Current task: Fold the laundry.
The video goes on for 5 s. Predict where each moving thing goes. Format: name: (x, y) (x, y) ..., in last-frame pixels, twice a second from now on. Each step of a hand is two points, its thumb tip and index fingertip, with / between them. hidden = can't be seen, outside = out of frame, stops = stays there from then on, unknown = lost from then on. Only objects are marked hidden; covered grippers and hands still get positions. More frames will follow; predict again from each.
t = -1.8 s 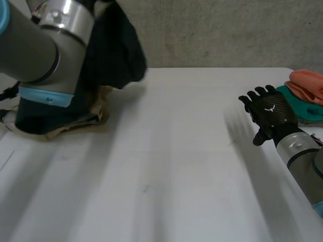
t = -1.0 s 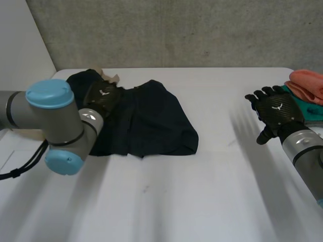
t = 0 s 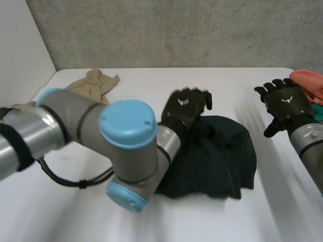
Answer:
dark navy shorts: (201, 156) (193, 163) (194, 162) (135, 117) (147, 147) (152, 157) (149, 156) (147, 93) (157, 86) (174, 133) (175, 136)
left robot hand: (206, 124)/(209, 107) (152, 148)/(163, 108) (143, 165)/(150, 142) outside (196, 151)/(221, 118) (154, 172)/(171, 144) (102, 198)/(110, 176) outside outside (108, 63)/(113, 44) (111, 121)/(118, 94)
right robot hand: (266, 135)/(255, 89) (265, 154)/(249, 109) (260, 159)/(241, 114) (265, 142)/(251, 94) (265, 140)/(251, 91) (242, 151)/(230, 116) (215, 164)/(205, 146) outside outside (240, 90)/(233, 71) (248, 129)/(235, 105)

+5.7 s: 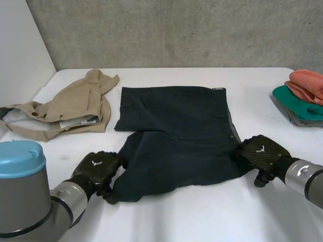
dark navy shorts: (177, 141) (176, 134) (179, 143) (182, 147) (186, 127) (197, 129) (209, 130) (193, 136) (180, 140) stops
left robot hand: (114, 201)/(125, 164) (116, 171)/(123, 146) (112, 163)/(120, 142) (118, 142)/(126, 122) (123, 98)/(128, 79) (121, 109)/(129, 79) (120, 121)/(130, 79) (115, 121)/(125, 70) (131, 127)/(139, 85) (159, 146)/(166, 119) (167, 107)/(191, 57)
right robot hand: (258, 184)/(237, 152) (249, 162)/(234, 141) (257, 160)/(243, 141) (255, 143)/(243, 124) (240, 106)/(233, 91) (257, 112)/(249, 97) (273, 118)/(265, 102) (204, 129)/(194, 105) (167, 147)/(157, 114) (206, 149)/(194, 115) (213, 150)/(199, 104)

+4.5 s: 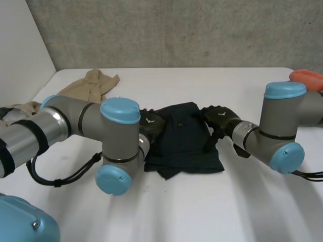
dark navy shorts: (180, 140) (180, 140) (174, 137) (232, 90) (290, 42) (307, 69) (309, 77) stops
khaki shorts: (68, 108) (68, 108) (68, 108) (68, 108) (68, 108) (68, 108) (68, 108) (68, 108) (71, 105) (99, 104) (155, 140)
left robot hand: (159, 146)/(166, 119) (167, 107)/(191, 57) (186, 124)/(226, 73) (185, 109)/(225, 51) (183, 94)/(223, 29) (186, 102)/(226, 38) (195, 113)/(239, 48) (91, 77)/(108, 18) (67, 113)/(80, 81) (108, 81)/(116, 59) (169, 135)/(186, 94)
right robot hand: (206, 149)/(194, 115) (213, 150)/(199, 104) (187, 144)/(188, 107) outside outside outside outside (253, 91)/(236, 39) (239, 148)/(213, 106) (252, 149)/(229, 106) (263, 142)/(251, 96)

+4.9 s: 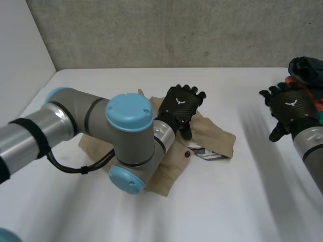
khaki shorts: (155, 140) (155, 140) (155, 136) (160, 135) (156, 135) (158, 118) (161, 76) (180, 68) (158, 62) (153, 91) (155, 130)
left robot hand: (188, 138)/(204, 96) (96, 123)/(114, 85) (111, 125)/(121, 108) (125, 134)/(133, 94) (92, 148)/(104, 110) (81, 136)/(90, 110) (58, 58)/(59, 31) (83, 20)/(87, 6) (85, 45)/(89, 28) (95, 78)/(104, 58) (111, 109)/(124, 88)
right robot hand: (273, 139)/(260, 92) (225, 155)/(212, 110) (221, 103)/(212, 85) (206, 90)/(189, 50) (222, 134)/(208, 92) (213, 133)/(203, 103) (248, 37)/(246, 19) (248, 16)/(246, 3) (225, 41)/(217, 21) (223, 89)/(212, 68) (227, 140)/(215, 122)

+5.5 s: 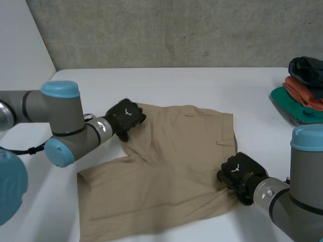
khaki shorts: (157, 169) (155, 166) (154, 166) (154, 165) (155, 162) (155, 159) (155, 159) (163, 151) (172, 141) stops
left robot hand: (126, 140)/(145, 118) (105, 138)/(120, 119) (105, 139)/(120, 114) (104, 146)/(116, 123) (93, 144)/(104, 121) (82, 142)/(92, 119) (101, 202)/(108, 184) (110, 169)/(117, 152) (116, 112)/(124, 96) (117, 128)/(131, 88) (110, 139)/(124, 94)
right robot hand: (231, 191)/(219, 176) (231, 188)/(218, 173) (231, 188)/(218, 173) (231, 184)/(217, 168) (231, 173)/(217, 155) (230, 162)/(216, 142) (231, 162)/(217, 142) (230, 143)/(219, 124) (230, 118)/(221, 102) (233, 137)/(220, 102) (228, 149)/(219, 133)

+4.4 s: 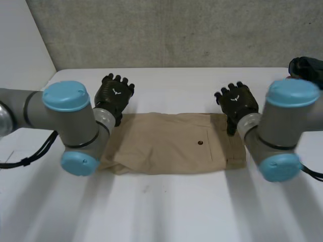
dark navy shorts: (309, 76) (309, 76) (309, 76) (309, 76) (309, 76) (309, 76) (309, 76) (309, 76) (309, 79) (308, 87) (308, 92)
khaki shorts: (172, 144) (172, 144) (171, 142) (168, 155) (168, 155) (169, 151) (173, 128) (178, 105) (207, 87) (271, 76) (310, 70)
left robot hand: (118, 125)/(133, 87) (111, 140)/(125, 95) (106, 138)/(120, 90) (116, 121)/(126, 70) (147, 164)/(157, 119) (146, 125)/(168, 75) (155, 118)/(183, 65) (164, 111)/(199, 55) (170, 105)/(208, 46) (171, 101)/(210, 38) (172, 99)/(210, 33)
right robot hand: (231, 134)/(216, 94) (243, 150)/(236, 133) (165, 144)/(154, 134) (177, 150)/(146, 109) (199, 163)/(181, 123) (209, 147)/(192, 102) (204, 124)/(192, 85) (200, 102)/(192, 68) (198, 88)/(192, 58) outside outside

